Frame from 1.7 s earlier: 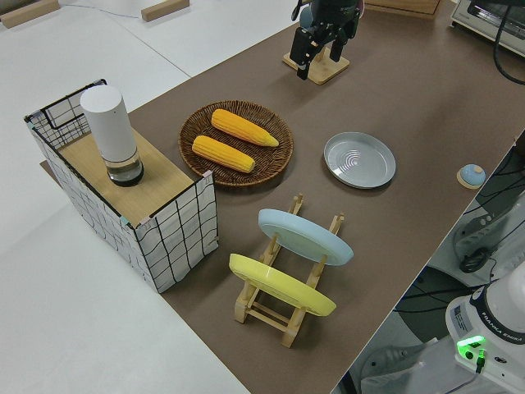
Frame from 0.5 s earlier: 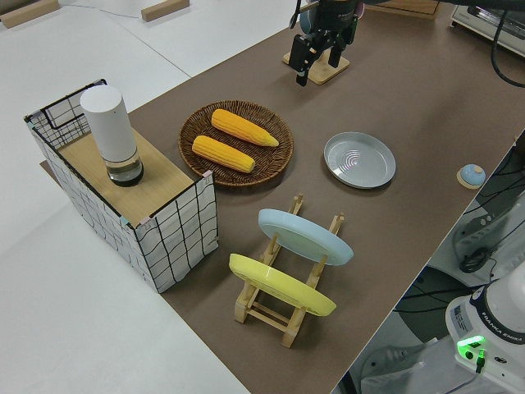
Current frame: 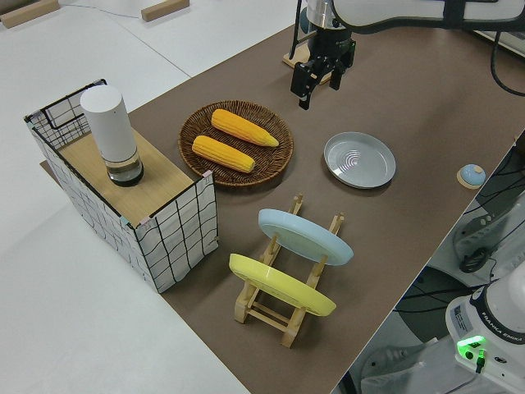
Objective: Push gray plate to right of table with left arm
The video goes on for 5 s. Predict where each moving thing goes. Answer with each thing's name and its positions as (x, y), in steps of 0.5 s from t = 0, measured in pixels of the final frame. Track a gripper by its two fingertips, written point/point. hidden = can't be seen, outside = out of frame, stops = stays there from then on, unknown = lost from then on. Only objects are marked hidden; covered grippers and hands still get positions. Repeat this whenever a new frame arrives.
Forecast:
gray plate: (359, 160) (359, 160) (359, 160) (359, 160) (359, 160) (359, 160) (359, 160) (362, 157) (368, 151) (374, 144) (380, 139)
robot's left gripper: (332, 90)/(305, 108) (332, 111)/(306, 130) (337, 131)/(312, 150) (338, 150)/(315, 170) (341, 162)/(320, 182) (342, 166)/(325, 183) (342, 170)/(329, 184) (337, 176)/(333, 180) (336, 175)/(335, 176) (352, 163)/(352, 164) (366, 156)/(365, 156)

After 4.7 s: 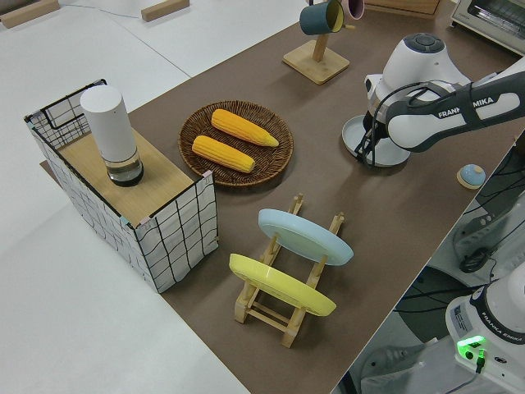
gray plate: (377, 141) (383, 136) (390, 131) (401, 122) (408, 115) (412, 109) (418, 101) (424, 93) (429, 87) (433, 82) (435, 80)
robot's left gripper: (360, 159)/(360, 160) (369, 154)/(368, 155) (376, 151)/(376, 151) (391, 142)/(391, 142) (402, 132)/(402, 132) (407, 126)/(407, 126) (415, 119)/(415, 120) (421, 112)/(421, 113) (426, 105)/(426, 106) (432, 100)/(432, 101) (436, 97)/(436, 98)

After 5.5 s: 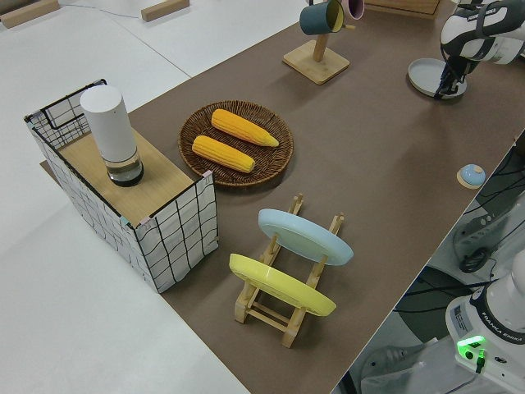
robot's left gripper: (438, 96)/(438, 96) (438, 93)/(438, 98) (438, 87)/(438, 98) (437, 74)/(437, 93) (422, 59)/(422, 75) (396, 45)/(391, 59) (356, 39)/(344, 52) (322, 49)/(303, 64) (298, 65)/(274, 84) (300, 65)/(274, 85) (316, 60)/(290, 78)

